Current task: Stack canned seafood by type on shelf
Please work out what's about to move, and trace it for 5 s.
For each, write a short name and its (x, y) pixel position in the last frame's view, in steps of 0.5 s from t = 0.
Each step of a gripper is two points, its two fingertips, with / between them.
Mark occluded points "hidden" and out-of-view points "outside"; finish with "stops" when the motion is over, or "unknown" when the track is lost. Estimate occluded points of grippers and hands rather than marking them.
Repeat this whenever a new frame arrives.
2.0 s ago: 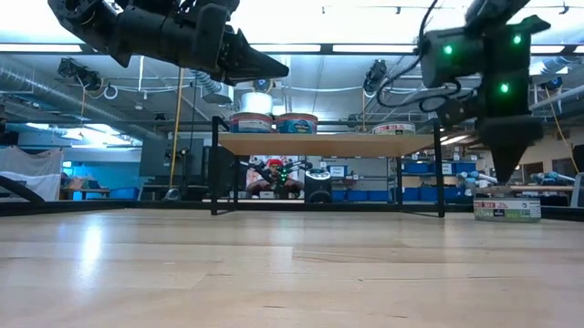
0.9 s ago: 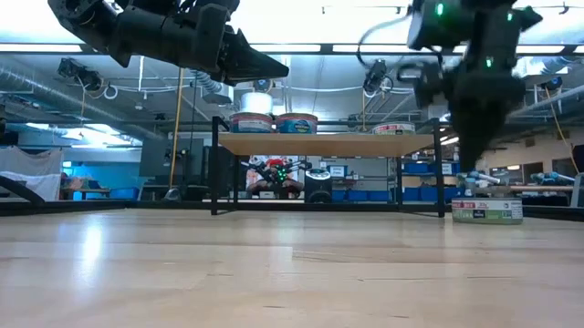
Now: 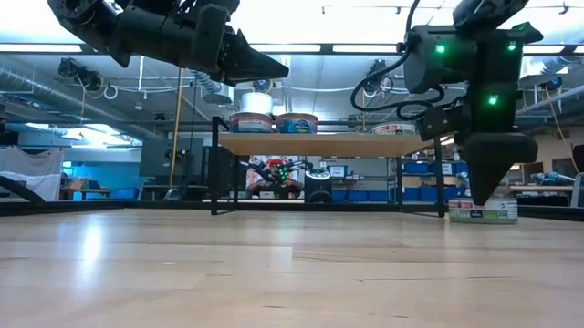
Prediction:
green and white tuna can: (484, 210) (464, 198) (439, 160) (404, 101) (402, 168) (407, 208) stops
robot's right gripper: (484, 209)/(482, 205) (468, 180)/(467, 180) (445, 138)/(445, 138) (412, 75)/(412, 75) (391, 53)/(391, 53) (393, 68)/(393, 69) (419, 153)/(418, 152) (416, 170)/(414, 169) (417, 183)/(416, 181) (415, 200)/(413, 196) (413, 208)/(413, 208)

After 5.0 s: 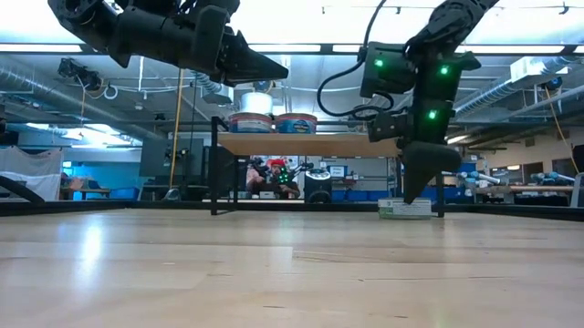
green and white tuna can: (405, 209) (408, 195) (403, 179) (402, 179) (401, 179) (397, 177) (395, 177) (399, 179) (372, 168) (366, 141) (360, 115)
robot's left gripper: (288, 74)/(288, 74) (288, 74)/(288, 73) (310, 121)/(310, 123) (354, 145)/(359, 165) (371, 140)/(379, 170) (375, 147)/(383, 174) (380, 151)/(386, 175) (380, 161)/(382, 175) (362, 150)/(362, 167) (325, 81)/(332, 100) (327, 85)/(333, 103)
robot's right gripper: (413, 208)/(413, 208) (412, 176)/(412, 176) (408, 154)/(408, 154) (408, 154)/(408, 154) (406, 152)/(406, 152) (403, 150)/(403, 150) (400, 148)/(400, 148) (399, 147)/(399, 147) (401, 108)/(399, 114) (420, 85)/(421, 91) (393, 83)/(392, 80)

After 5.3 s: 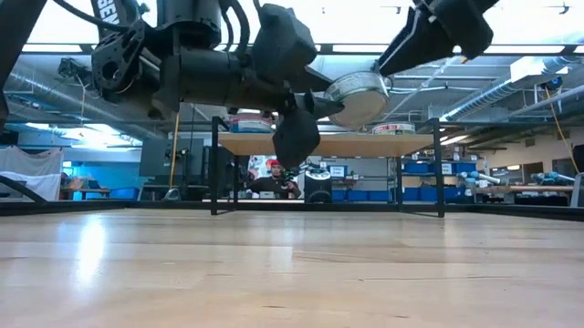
green and white tuna can: (357, 99) (343, 86) (330, 72) (317, 58) (315, 58) (315, 56) (315, 54) (315, 54) (317, 60) (327, 47) (339, 52)
robot's left gripper: (336, 87)/(343, 105) (335, 76)/(342, 92) (314, 77)/(320, 89) (293, 53)/(297, 59) (291, 55)/(293, 59) (291, 53)/(293, 56) (291, 51)/(293, 54) (291, 50)/(293, 52) (293, 55)/(294, 57) (302, 45)/(303, 47) (316, 48)/(317, 50)
robot's right gripper: (382, 75)/(380, 66) (379, 79)/(373, 64) (384, 73)/(380, 61) (386, 76)/(382, 66) (396, 119)/(392, 107) (396, 117)/(392, 107) (393, 86)/(390, 82) (380, 55)/(377, 52) (353, 42)/(354, 36) (342, 38)/(341, 37) (342, 38)/(341, 38)

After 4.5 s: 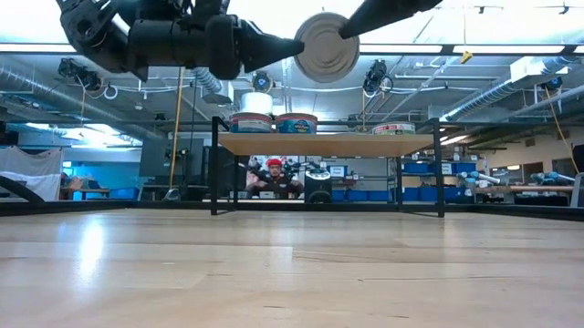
green and white tuna can: (327, 47) (339, 52) (345, 73) (351, 94) (354, 116) (354, 125) (354, 126) (347, 129) stops
robot's left gripper: (302, 45)/(303, 47) (316, 48)/(317, 50) (310, 62)/(316, 66) (302, 79)/(304, 82) (282, 94)/(282, 94) stops
robot's right gripper: (342, 38)/(341, 37) (342, 38)/(341, 38) (345, 47)/(345, 43) (360, 76)/(361, 66) (349, 118)/(347, 107) (351, 132)/(349, 118) (353, 138)/(350, 120) (338, 119)/(340, 105) (337, 114)/(339, 112) (332, 118)/(332, 118) (341, 128)/(342, 128)

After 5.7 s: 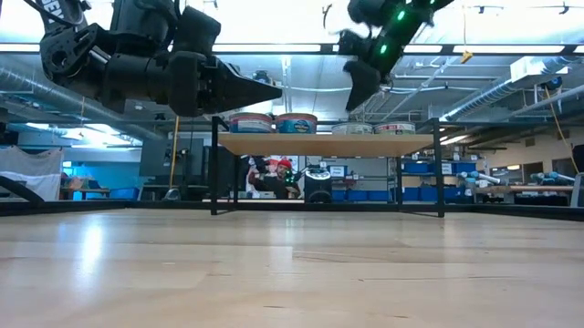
robot's left gripper: (282, 92)/(281, 93) (277, 80)/(276, 80) (271, 57)/(269, 56) (269, 57)/(268, 55) (235, 51)/(233, 49) (202, 69)/(201, 68) (174, 66)/(173, 64) (161, 83)/(159, 82) (157, 84)/(156, 83) (157, 96)/(155, 95) (158, 99)/(157, 98)
robot's right gripper: (347, 114)/(348, 114) (351, 101)/(351, 101) (374, 81)/(374, 82) (410, 72)/(410, 72) (436, 65)/(436, 65) (443, 79)/(442, 79) (457, 79)/(457, 79) (459, 95)/(459, 95) (447, 95)/(447, 95) (444, 103)/(444, 103) (443, 105)/(443, 105)

